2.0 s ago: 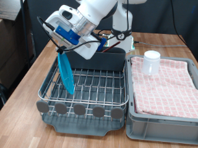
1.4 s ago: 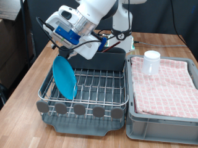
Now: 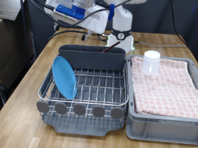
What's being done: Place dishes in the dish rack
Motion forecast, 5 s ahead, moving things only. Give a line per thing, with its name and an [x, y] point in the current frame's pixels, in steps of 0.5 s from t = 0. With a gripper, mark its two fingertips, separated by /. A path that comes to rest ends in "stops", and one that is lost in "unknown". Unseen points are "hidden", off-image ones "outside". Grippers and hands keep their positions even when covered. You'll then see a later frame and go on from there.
gripper: [59, 31]/[81, 39] [81, 25]/[105, 32] [113, 19]/[137, 25] [138, 15]/[162, 21] [143, 18]/[168, 23] [143, 31]/[167, 35] [146, 45]/[169, 48] [147, 48]/[169, 51] [145, 58]/[166, 62] [143, 65]/[163, 68] [142, 68]/[162, 71]

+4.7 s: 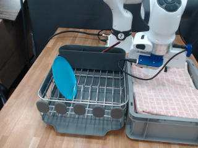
white mug: [151, 63] [151, 63] [151, 63] [152, 61] [154, 59] [155, 56] [153, 50] [152, 44] [131, 49] [125, 56] [125, 60]
gripper: [143, 67]/[163, 70] [142, 69]/[162, 72] [145, 70]/[160, 73] [151, 71]/[153, 72] [153, 70]/[154, 70] [155, 63]/[156, 63] [154, 53]/[156, 54] [150, 49]/[152, 49] [132, 54]/[134, 54] [123, 60]/[125, 60] [127, 64]/[130, 64]

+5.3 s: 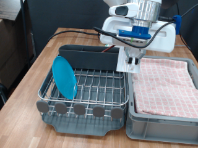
white mug: [129, 60] [130, 66] [127, 76] [125, 85] [125, 92] [123, 99] [120, 104] [118, 107] [116, 109] [116, 115] [117, 120]
gripper: [131, 64]/[133, 64] [131, 71]/[133, 71] [127, 81]/[130, 81] [126, 89]/[128, 89] [125, 97]/[128, 97] [123, 105]/[126, 106] [119, 110]/[122, 111] [117, 113]/[120, 113] [115, 115]/[117, 116] [114, 116]/[119, 116] [110, 114]/[130, 115]

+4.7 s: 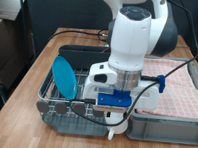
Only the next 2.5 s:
gripper: [111, 115]/[121, 116] [109, 112]/[135, 113] [110, 99]/[139, 101] [108, 87]/[139, 89] [107, 80]/[139, 83] [108, 78]/[139, 81]

